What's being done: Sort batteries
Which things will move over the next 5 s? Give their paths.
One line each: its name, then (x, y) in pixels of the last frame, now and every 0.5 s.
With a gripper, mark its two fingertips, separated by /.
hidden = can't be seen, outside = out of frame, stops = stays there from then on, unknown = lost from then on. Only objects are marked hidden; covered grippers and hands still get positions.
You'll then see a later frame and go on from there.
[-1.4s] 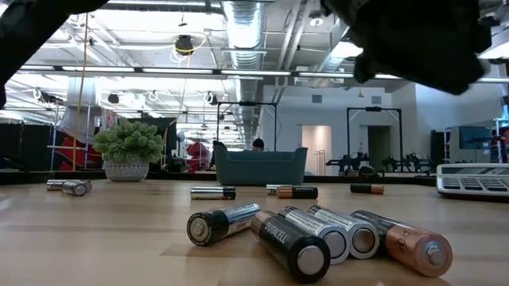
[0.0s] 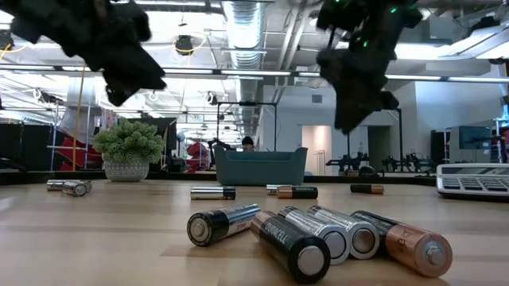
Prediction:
black and copper battery: (367, 189) (367, 189) (364, 174) (359, 126) (314, 88) (223, 115) (120, 172) (92, 183) (87, 182) (84, 182) (81, 182)
silver and black battery: (74, 188) (74, 188) (74, 188) (74, 188) (74, 188) (69, 189) (60, 189) (54, 189) stops
robot's left gripper: (163, 85)/(162, 76) (143, 76)/(141, 66) (137, 88)/(135, 80) (133, 95)/(130, 88) (133, 95)/(130, 88) (132, 96)/(130, 89) (130, 100)/(127, 92) (129, 101)/(126, 94) (129, 101)/(126, 94) (119, 114)/(119, 106) (97, 142)/(100, 137)
robot's right gripper: (339, 129)/(346, 134) (363, 183)/(369, 183) (375, 201)/(375, 201) (367, 121)/(367, 122) (313, 78)/(313, 78) (261, 125)/(261, 125) (260, 145)/(260, 145) (261, 132)/(261, 132) (253, 84)/(253, 84) (232, 58)/(232, 58) (259, 75)/(259, 75)

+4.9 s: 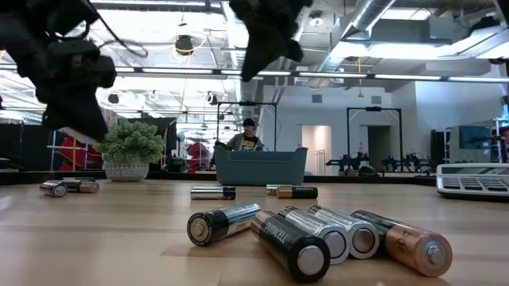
black and copper battery: (81, 182) (81, 182) (81, 182) (83, 181) (91, 177) (99, 173) (151, 140) (224, 106) (260, 134) hidden hidden
silver and black battery: (53, 189) (53, 189) (53, 189) (53, 189) (53, 189) (53, 189) (53, 189) (54, 189) (58, 189) (69, 188) (73, 188)
robot's left gripper: (102, 139)/(104, 133) (105, 131)/(108, 128) (87, 162)/(92, 162) (71, 182)/(77, 184) (62, 190)/(66, 191) (73, 183)/(76, 183) (151, 143)/(154, 143) (229, 102)/(231, 100) (259, 150)/(260, 149) (254, 173)/(257, 172) (252, 173)/(255, 173)
robot's right gripper: (248, 74)/(248, 74) (332, 72)/(332, 72) (349, 69)/(349, 69) (349, 69)/(349, 69) (349, 69)/(349, 69) (377, 73)/(377, 73) (406, 102)/(406, 102) (394, 107)/(394, 107) (375, 104)/(375, 104) stops

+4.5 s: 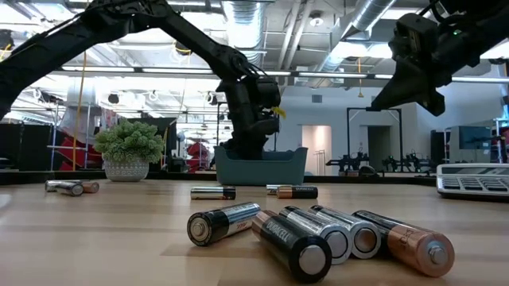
black and copper battery: (297, 192) (297, 192) (297, 192) (297, 192) (297, 192) (297, 192) (300, 193) (305, 194) (330, 198) (364, 203) (401, 208)
silver and black battery: (284, 190) (284, 190) (284, 190) (284, 190) (284, 190) (284, 190) (284, 190) (284, 190) (284, 181) (292, 118) (405, 60)
robot's left gripper: (254, 173)/(257, 172) (252, 173)/(255, 173) (258, 119)/(261, 117) (247, 80)/(250, 74) (151, 79)/(157, 70) (103, 81)/(106, 72) (68, 74)/(68, 64) (28, 73)/(26, 62) (27, 80)/(14, 73) (42, 78)/(29, 72) (111, 65)/(102, 60)
robot's right gripper: (374, 106)/(374, 106) (372, 107)/(372, 107) (372, 107)/(372, 107) (374, 101)/(374, 101) (381, 92)/(381, 92) (358, 93)/(358, 93) (282, 128)/(285, 131) (288, 193)/(291, 191) (290, 199)/(290, 199) (282, 104)/(282, 105) (393, 50)/(393, 51)

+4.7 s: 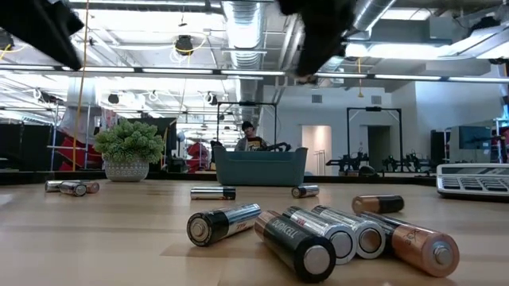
black and copper battery: (378, 205) (416, 210) (447, 215) (476, 219) (470, 218) (445, 214) (441, 214) (446, 215) (456, 216) (463, 217) (463, 217)
silver and black battery: (297, 79) (477, 47) hidden hidden hidden hidden hidden hidden hidden hidden hidden
silver and black battery: (305, 191) (305, 191) (305, 191) (305, 191) (305, 191) (305, 191) (305, 191) (305, 191) (305, 191) (309, 178) (317, 146)
robot's left gripper: (79, 68)/(71, 63) (128, 67)/(117, 61) (159, 69)/(149, 61) (161, 72)/(153, 63) (160, 75)/(152, 64) (175, 67)/(172, 55) (164, 77)/(160, 67) (165, 77)/(164, 67) (154, 91)/(153, 82) (153, 91)/(152, 83) (143, 99)/(141, 91)
robot's right gripper: (305, 72)/(306, 73) (497, 45)/(497, 46) outside outside outside outside (457, 40)/(459, 54) (350, 62)/(350, 73) (309, 110)/(308, 116) (312, 163)/(300, 162) (319, 208)/(307, 205)

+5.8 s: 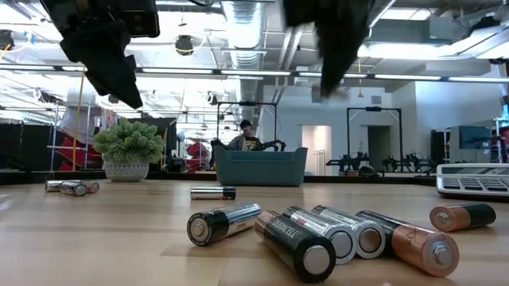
black and copper battery: (80, 187) (80, 187) (80, 187) (80, 187) (80, 187) (80, 187) (80, 187) (82, 187) (106, 170) (154, 126) (211, 100)
robot's left gripper: (139, 107)/(136, 100) (152, 113)/(151, 107) (163, 115)/(162, 111) (166, 116)/(165, 111) (163, 116)/(162, 112) (121, 141)/(116, 139) (102, 170)/(94, 171) (84, 199)/(73, 201) (100, 184)/(96, 184) (167, 118)/(166, 117) (216, 100)/(217, 99)
robot's right gripper: (334, 90)/(334, 91) (487, 52)/(488, 53) outside outside outside outside outside outside outside outside/(507, 31) (487, 51)/(481, 73)

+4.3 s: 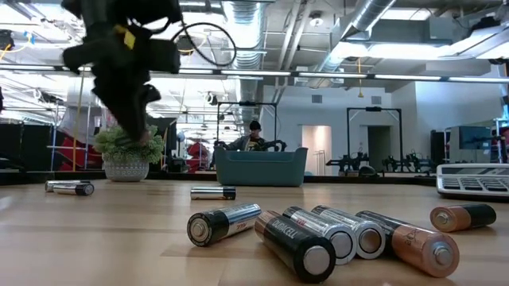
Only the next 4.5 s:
black and copper battery: (134, 140) (196, 98) (236, 111) (256, 145) hidden hidden hidden hidden hidden hidden
robot's left gripper: (140, 141)/(138, 141) (205, 97)/(206, 96) (244, 110)/(245, 109) (261, 143)/(262, 143) (259, 171)/(259, 171) (259, 169)/(258, 170) (255, 130)/(256, 129) (218, 82)/(220, 79) (149, 59)/(151, 56) (65, 67)/(67, 66)
robot's right gripper: outside (491, 41)/(487, 60) (450, 70)/(450, 90) (412, 88)/(418, 104) (384, 93)/(391, 107) (379, 86)/(386, 101) (379, 85)/(387, 101) (386, 78)/(392, 96) (396, 72)/(398, 91) (410, 62)/(410, 84)

